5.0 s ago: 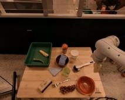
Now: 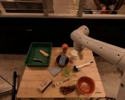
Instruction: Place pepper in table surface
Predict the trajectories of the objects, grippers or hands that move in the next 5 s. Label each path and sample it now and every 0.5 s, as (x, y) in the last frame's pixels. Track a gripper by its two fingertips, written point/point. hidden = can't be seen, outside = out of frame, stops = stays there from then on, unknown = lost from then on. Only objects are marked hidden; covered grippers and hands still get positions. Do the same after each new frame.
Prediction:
robot's right gripper: (82, 59)/(76, 48) (80, 58)/(75, 48) (79, 58)/(75, 47) (78, 60)/(73, 48) (68, 59)/(64, 47) (61, 56)/(58, 44) (55, 56)/(53, 44) (54, 59)/(51, 47) (51, 59)/(48, 49) (52, 59)/(50, 53) (51, 60)/(50, 59)

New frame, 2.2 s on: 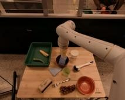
robot's right gripper: (64, 57)/(60, 46) (59, 56)/(56, 44) (53, 57)/(51, 45) (53, 59)/(50, 47) (52, 59)/(49, 51) (50, 58)/(49, 55) (50, 60)/(50, 60) (48, 65)/(46, 61) (42, 64)/(39, 53) (38, 64)/(36, 51) (36, 63)/(33, 51)

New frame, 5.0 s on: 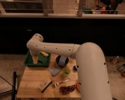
robot's right gripper: (36, 63)/(33, 51) (34, 61)/(32, 49) (35, 60)/(32, 49) (36, 61)/(32, 50) (35, 60)/(32, 50) (35, 62)/(32, 51) (36, 62)/(34, 52) (37, 64)/(35, 53) (38, 65)/(37, 56) (39, 62)/(39, 59) (40, 60)/(40, 59)

